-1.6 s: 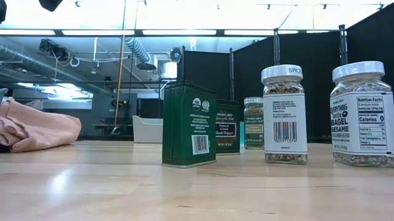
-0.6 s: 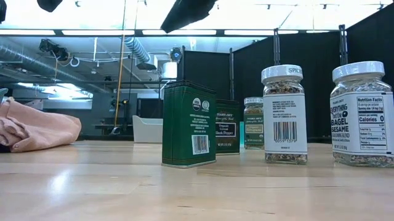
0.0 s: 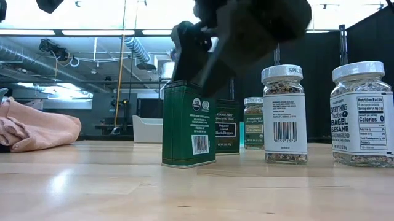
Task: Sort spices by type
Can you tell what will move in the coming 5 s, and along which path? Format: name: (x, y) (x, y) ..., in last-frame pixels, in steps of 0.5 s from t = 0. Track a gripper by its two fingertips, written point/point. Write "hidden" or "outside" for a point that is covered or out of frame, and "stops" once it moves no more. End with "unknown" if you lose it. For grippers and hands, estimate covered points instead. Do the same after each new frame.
green black pepper tin: (189, 124) (191, 125) (188, 119) (167, 91) (150, 65) (134, 39) (131, 37) (128, 35) (126, 33) (126, 32) (113, 30)
robot's left gripper: outside outside outside outside outside (125, 12)/outside (128, 21)/(121, 5) (131, 26)/(125, 10) (130, 22)/(127, 14) (130, 20)/(127, 13) (125, 20)/(123, 12)
robot's right gripper: (200, 94)/(172, 91) (203, 114)/(176, 105) (197, 111)/(183, 107) (157, 62)/(155, 64) (138, 28)/(141, 30) (137, 30)/(141, 32) (132, 24)/(137, 27) (130, 22)/(135, 26) (130, 22)/(135, 26) (127, 20)/(136, 27) outside/(156, 3)

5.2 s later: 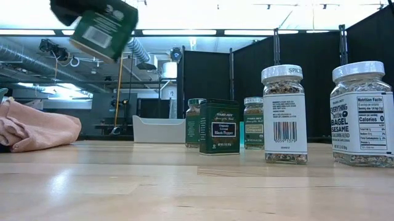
green black pepper tin: (105, 29) hidden hidden (1, 21) hidden hidden hidden hidden hidden hidden hidden
robot's left gripper: (110, 18)/(107, 9) outside outside outside outside outside outside outside (36, 4)/outside (142, 32)/(141, 19) (192, 54)/(196, 45)

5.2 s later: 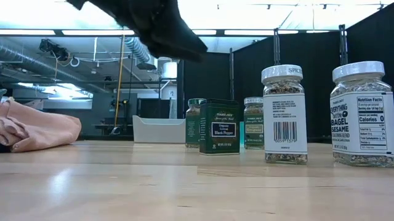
robot's left gripper: (202, 60)/(206, 52) (218, 79)/(222, 72) (218, 97)/(225, 94) (218, 101)/(225, 98) (216, 112)/(221, 111) (227, 98)/(230, 97) (226, 95)/(226, 94) (221, 94)/(220, 91) (217, 102)/(221, 99) (216, 114)/(219, 113) (217, 114)/(219, 113)

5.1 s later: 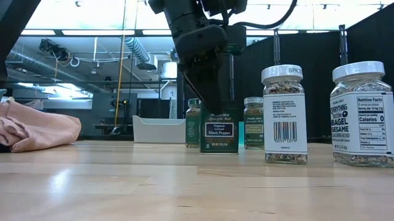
green black pepper tin: (219, 127) (201, 79) (170, 27) hidden hidden hidden hidden hidden hidden hidden hidden
robot's left gripper: (217, 114)/(219, 113) (211, 101)/(213, 98) (169, 16)/(167, 3) outside outside outside outside outside outside outside outside

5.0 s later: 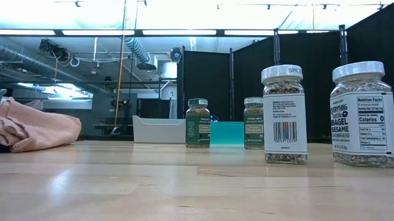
white-lidded bagel seasoning jar: (362, 114) (362, 114) (362, 114) (362, 114) (362, 114) (362, 114) (362, 114) (362, 114) (361, 115) (359, 116) (334, 108)
robot's right gripper: outside outside outside outside outside outside (377, 0)/(348, 19) (357, 48)/(330, 62) (363, 77)/(334, 86) (374, 100)/(349, 104) (343, 82)/(329, 87)

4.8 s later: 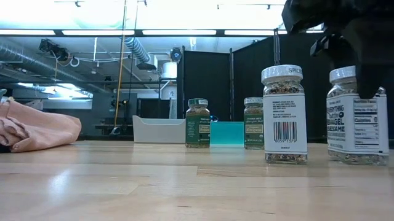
white-lidded bagel seasoning jar: (356, 116) (301, 97) (246, 78) (191, 60) (176, 85) (187, 104) (186, 110) (186, 122) (188, 124) stops
robot's right gripper: (367, 100)/(349, 103) (310, 51)/(303, 56) (237, 44)/(240, 46) (193, 51)/(202, 54) (171, 76)/(180, 77) (188, 98)/(194, 97) (188, 101)/(193, 100) (186, 113)/(190, 112) (189, 114)/(193, 113) (188, 114)/(193, 113) (187, 92)/(193, 88)

